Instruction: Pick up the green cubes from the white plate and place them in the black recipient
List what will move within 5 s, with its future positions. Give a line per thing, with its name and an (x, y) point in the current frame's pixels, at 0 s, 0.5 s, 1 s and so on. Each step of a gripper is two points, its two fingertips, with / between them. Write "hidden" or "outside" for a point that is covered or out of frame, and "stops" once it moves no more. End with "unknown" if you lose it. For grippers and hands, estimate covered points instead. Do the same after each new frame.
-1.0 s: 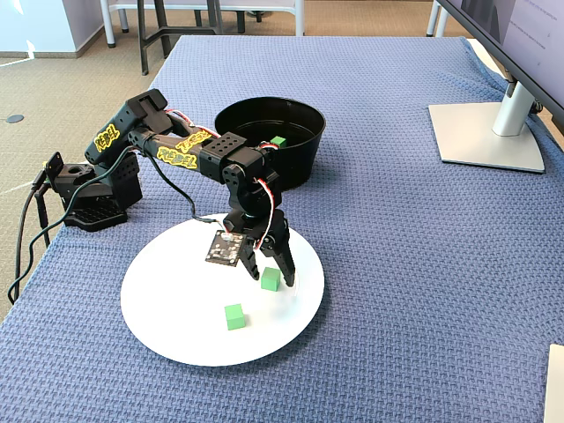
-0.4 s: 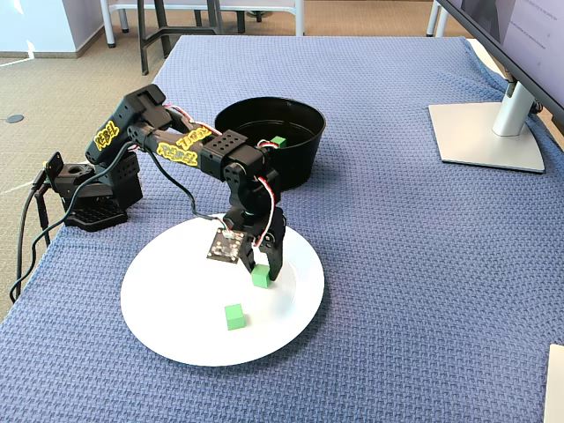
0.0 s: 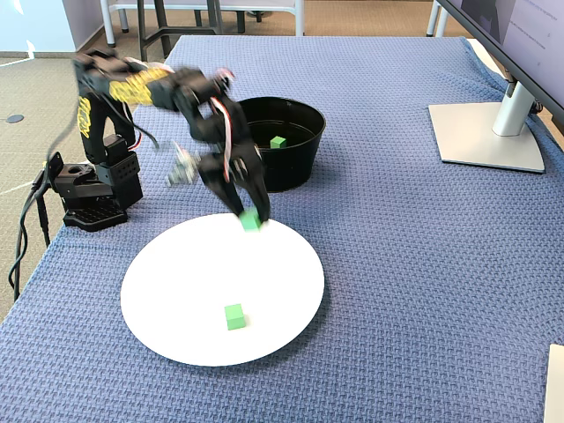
green cube: (250, 220) (241, 123) hidden hidden (267, 150) stops
green cube: (234, 316) (234, 316) (234, 316) (234, 316) (234, 316) (234, 316) (234, 316) (234, 316) (234, 316) (235, 275) (237, 207)
gripper: (253, 226)/(256, 225) (241, 129)/(244, 128) (256, 124)/(272, 115) (241, 113)/(252, 104) (213, 204)/(213, 204) (196, 294)/(206, 293) (216, 304)/(241, 298) (222, 317)/(247, 309) (225, 327)/(245, 318) (229, 330)/(233, 328) (231, 241)/(234, 240)

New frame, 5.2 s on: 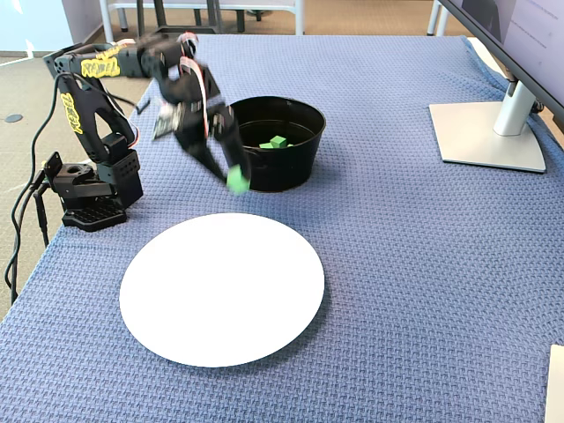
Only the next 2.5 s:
green cube: (238, 180) (247, 142) (252, 119) hidden hidden hidden
gripper: (235, 189)/(238, 188) (244, 122)/(247, 121) (252, 124)/(272, 114) (233, 130)/(240, 125) (193, 177)/(193, 177) (184, 197)/(184, 197)

